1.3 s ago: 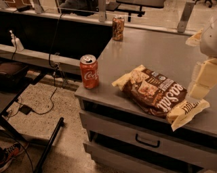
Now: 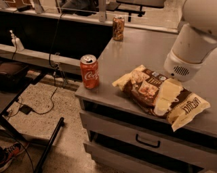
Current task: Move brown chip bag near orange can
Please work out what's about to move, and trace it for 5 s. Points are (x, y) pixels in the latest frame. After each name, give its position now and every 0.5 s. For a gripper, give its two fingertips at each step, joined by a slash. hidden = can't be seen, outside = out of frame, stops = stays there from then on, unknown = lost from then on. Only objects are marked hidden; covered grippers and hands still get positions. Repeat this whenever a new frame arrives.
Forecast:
brown chip bag: (160, 95) (160, 95) (160, 96) (160, 96) (160, 96) (160, 93) (160, 90) (161, 81) (164, 59) (161, 46) (161, 38)
robot gripper with yellow fingers: (159, 113)/(170, 68) (153, 116)/(165, 73) (151, 115)/(162, 78) (152, 113)/(160, 87) (153, 109)/(157, 97) (153, 105)/(157, 95) (153, 101)/(156, 93) (155, 90)/(157, 83) (159, 66)/(161, 60) (157, 53)/(159, 48) (158, 45)/(159, 40)

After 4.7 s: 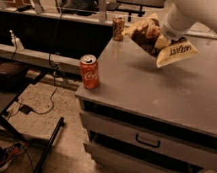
brown chip bag: (160, 41) (162, 36) (164, 31) (164, 27) (162, 27) (160, 28) (159, 29) (156, 34) (153, 36) (148, 36) (146, 36)
robot gripper with yellow fingers: (156, 48)/(158, 44) (159, 43)/(160, 39) (161, 38)/(162, 34) (162, 35)/(163, 30) (160, 35)/(162, 31) (159, 35)/(160, 31) (158, 36)/(159, 32) (155, 40)/(156, 36) (152, 43)/(153, 38) (148, 52)/(151, 31) (146, 56)/(151, 29)

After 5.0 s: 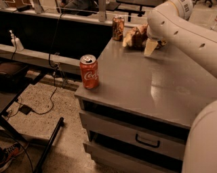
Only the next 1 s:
robot gripper with yellow fingers: (146, 56)/(151, 29) (151, 53)/(158, 26) (159, 49)/(172, 21)

